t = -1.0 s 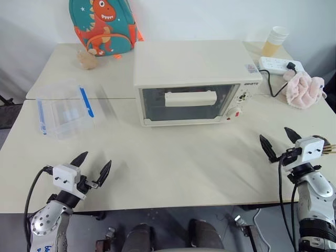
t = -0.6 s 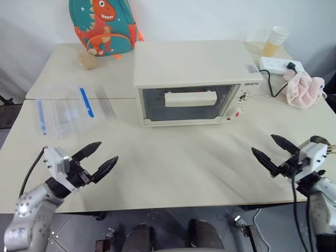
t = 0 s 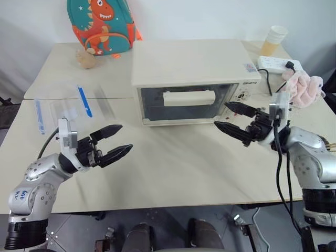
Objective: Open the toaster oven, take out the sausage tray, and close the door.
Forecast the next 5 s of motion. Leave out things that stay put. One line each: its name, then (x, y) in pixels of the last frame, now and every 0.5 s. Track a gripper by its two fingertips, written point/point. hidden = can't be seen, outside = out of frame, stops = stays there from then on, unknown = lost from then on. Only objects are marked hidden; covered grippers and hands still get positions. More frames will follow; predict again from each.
glass toaster oven door with white handle: (186, 102) (185, 102) (187, 117) (187, 124) (190, 133) (186, 142) (184, 145) (181, 145) stops
metal baking tray: hidden hidden (181, 92) (181, 92) (186, 93) (183, 93) (181, 92) (177, 92) (176, 92) (176, 91) (174, 90)
red sausage: hidden hidden (185, 94) (185, 94) (190, 94) (188, 94) (185, 93) (181, 93) (180, 93) (181, 92) (178, 91)
red sausage: hidden hidden (195, 98) (195, 98) (201, 99) (198, 98) (195, 98) (191, 98) (190, 98) (191, 96) (188, 95)
left gripper: (123, 126)/(133, 144) (123, 127)/(134, 145) (110, 120)/(122, 138) (138, 106)/(139, 108) (159, 123)/(161, 125) (154, 142)/(155, 144) (151, 149)/(152, 150) (149, 146)/(150, 147) (147, 144)/(148, 146) (146, 144)/(147, 146) (143, 142)/(145, 144)
right gripper: (214, 122)/(224, 103) (196, 118)/(207, 97) (202, 152)/(206, 122) (201, 161)/(205, 130) (213, 172)/(218, 144) (212, 146)/(225, 119) (199, 123)/(211, 104) (193, 100)/(197, 95) (187, 99)/(188, 98) (182, 101)/(183, 100) (178, 101)/(179, 100)

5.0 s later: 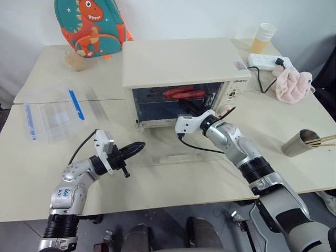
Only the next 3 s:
glass toaster oven door with white handle: (179, 145) (179, 145) (183, 146) stops
metal baking tray: (174, 90) (175, 101) (181, 112) (186, 120) (187, 126) (190, 131) (188, 137)
red sausage: (178, 90) (182, 104) (190, 116) (193, 120) (191, 120) (189, 119) (187, 122)
red sausage: (188, 94) (192, 108) (201, 121) (204, 123) (201, 118) (202, 120) (200, 122)
left gripper: (144, 142)/(145, 144) (122, 132)/(132, 143) (116, 132)/(128, 145) (129, 133)/(137, 142) (150, 130)/(153, 134) (156, 128)/(157, 132) (131, 143)/(140, 156)
right gripper: (178, 100)/(179, 99) (182, 115)/(182, 113) (190, 129)/(191, 127) (197, 135)/(197, 133) (201, 138)/(202, 136) (202, 147)/(203, 143) (198, 167)/(205, 147)

